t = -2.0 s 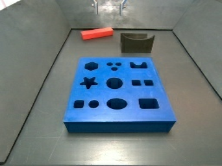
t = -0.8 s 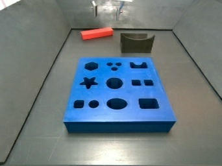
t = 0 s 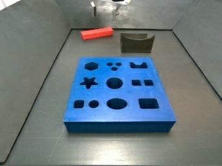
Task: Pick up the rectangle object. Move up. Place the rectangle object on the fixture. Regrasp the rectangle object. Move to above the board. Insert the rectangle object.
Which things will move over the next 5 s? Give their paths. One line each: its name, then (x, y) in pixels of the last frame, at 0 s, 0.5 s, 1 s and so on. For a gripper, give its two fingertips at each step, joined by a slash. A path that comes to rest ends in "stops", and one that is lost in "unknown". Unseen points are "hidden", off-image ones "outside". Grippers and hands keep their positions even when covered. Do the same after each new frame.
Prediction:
gripper: (114, 21)/(96, 17) (111, 23)/(96, 19) (110, 29)/(99, 23) (110, 34)/(99, 28) (110, 38)/(100, 32) (110, 38)/(99, 32) (109, 38)/(99, 32) (106, 36)/(102, 34) (106, 36)/(102, 34) (106, 36)/(102, 33) (107, 32)/(103, 29)

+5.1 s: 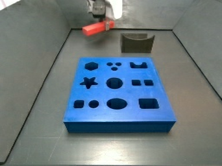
red rectangular block: (98, 28) (98, 18) (97, 7) (97, 1) (104, 4) (112, 8) (122, 8) (134, 1) (137, 2) (139, 9) (139, 24)
gripper: (107, 30)/(102, 27) (107, 20)/(102, 18) (108, 10)/(102, 8) outside (114, 5)/(106, 4) (120, 10)/(111, 9) (125, 13)/(116, 12) (139, 3)/(129, 3) (144, 2)/(134, 2) (143, 17)/(133, 17) (142, 33)/(133, 33)

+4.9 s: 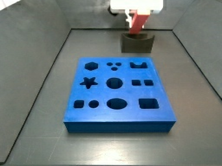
red rectangular block: (139, 22) (140, 30) (138, 35) stops
gripper: (142, 30)/(133, 30) (142, 38)/(133, 38) (149, 34)/(129, 34) (152, 19)/(130, 19) (156, 8)/(133, 8) outside outside outside outside outside outside

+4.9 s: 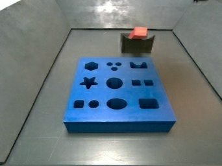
red rectangular block: (138, 35) (138, 35) (138, 35) (138, 35) hidden (140, 31) (143, 18) (136, 5) (115, 0) (109, 1) (108, 2)
gripper: outside outside (157, 5)/(132, 5) (154, 23)/(131, 23) (151, 36)/(129, 36) (146, 37)/(136, 37) (151, 22)/(140, 22) (151, 2)/(137, 1) outside outside outside

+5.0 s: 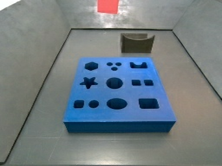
red rectangular block: (108, 2) (116, 6) (122, 13) (123, 25) (126, 36) (133, 44) (139, 51) (146, 58) (149, 61) (152, 64) (154, 67)
gripper: outside outside outside (137, 1)/(112, 2) (137, 25)/(113, 26) (148, 36)/(123, 37) (159, 46)/(134, 48) (160, 52)/(135, 55) (161, 57)/(137, 59) (165, 60)/(143, 62) (164, 64)/(142, 66)

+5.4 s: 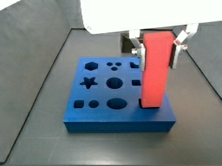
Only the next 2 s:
red rectangular block: (156, 70) (153, 73) (150, 76) (149, 82) (150, 89)
gripper: (168, 67)/(146, 69) (166, 68)/(144, 70) (162, 73)/(141, 75) (160, 82)/(140, 84) (161, 85)/(141, 86)

